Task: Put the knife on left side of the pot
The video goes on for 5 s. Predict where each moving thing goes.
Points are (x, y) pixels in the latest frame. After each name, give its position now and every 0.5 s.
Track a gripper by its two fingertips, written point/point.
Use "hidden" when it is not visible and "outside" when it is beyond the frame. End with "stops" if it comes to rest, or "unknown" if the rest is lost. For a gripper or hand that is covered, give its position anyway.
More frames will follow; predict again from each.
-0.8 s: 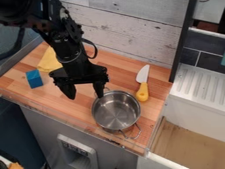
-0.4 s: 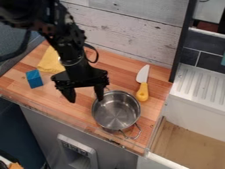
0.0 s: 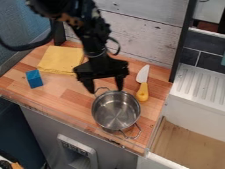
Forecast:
toy knife with yellow handle: (143, 83) (143, 83) (143, 83) (141, 83) (139, 82) (135, 74) (121, 62) (92, 58) (73, 71) (68, 84) (68, 89)
black robot gripper: (92, 93)/(120, 90) (110, 91)/(136, 88) (128, 88)/(153, 86) (130, 89)/(149, 87) (131, 90)/(145, 89) (131, 82)/(143, 81) (117, 71)/(130, 69) (88, 67)/(100, 64) (69, 79)/(82, 78) (64, 94)/(77, 92) (64, 97)/(81, 94)

